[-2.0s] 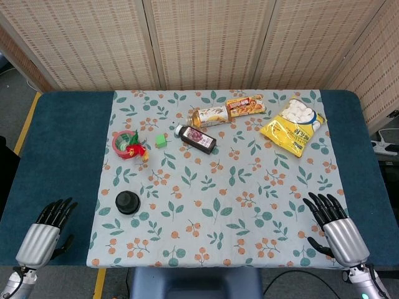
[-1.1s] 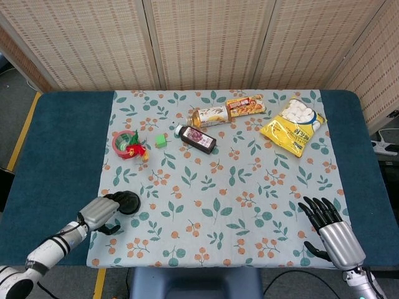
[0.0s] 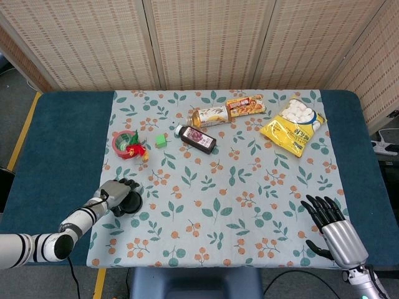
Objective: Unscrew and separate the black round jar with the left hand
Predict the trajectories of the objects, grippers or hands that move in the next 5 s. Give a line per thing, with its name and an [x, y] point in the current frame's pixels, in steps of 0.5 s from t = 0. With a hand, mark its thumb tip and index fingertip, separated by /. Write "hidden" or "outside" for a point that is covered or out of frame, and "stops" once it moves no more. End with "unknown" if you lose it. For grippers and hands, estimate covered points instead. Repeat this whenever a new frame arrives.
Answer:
black jar lid: [129, 201] [129, 201] [127, 203] [127, 204] [127, 206] [121, 196] [126, 193] [129, 188] [137, 195] [141, 193] [125, 183]
black jar base: [130, 203] [130, 203] [128, 205] [128, 205] [128, 207] [123, 198] [128, 195] [131, 190] [139, 197] [143, 195] [127, 184]
left robot hand: [122, 214]/[139, 185] [123, 216]/[140, 187] [120, 216]/[135, 191] [119, 217]/[135, 191] [118, 219]/[135, 194] [112, 211]/[128, 184] [117, 208]/[133, 180] [121, 203]/[136, 176] [127, 209]/[144, 182] [131, 207]/[148, 179] [116, 197]/[131, 170]

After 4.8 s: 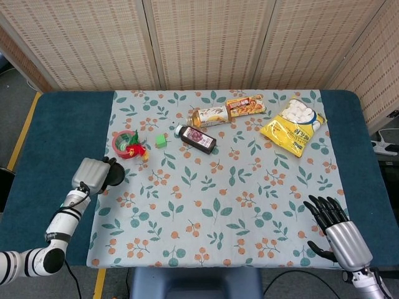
black jar lid: [112, 173] [145, 197] [135, 200] [133, 201] [136, 201] [136, 200] [139, 200] stops
black jar base: [113, 174] [147, 199] [137, 202] [135, 202] [137, 202] [137, 202] [140, 202] stops
left robot hand: [104, 189]/[117, 160] [136, 210]/[153, 184] [127, 212]/[143, 187] [126, 212]/[145, 183] [128, 213]/[148, 184] [127, 213]/[146, 183] [133, 214]/[152, 185] [138, 216]/[157, 185] [137, 215]/[156, 185] [132, 212]/[149, 185] [131, 212]/[146, 188]

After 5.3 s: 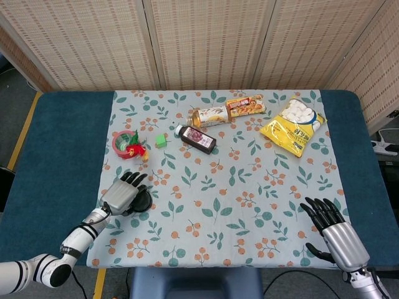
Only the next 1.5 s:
black jar lid: [140, 200] [137, 191] [118, 187] [112, 187]
left robot hand: [132, 211]/[147, 187] [128, 202]/[142, 178] [111, 198]/[123, 171] [106, 197]/[122, 163]

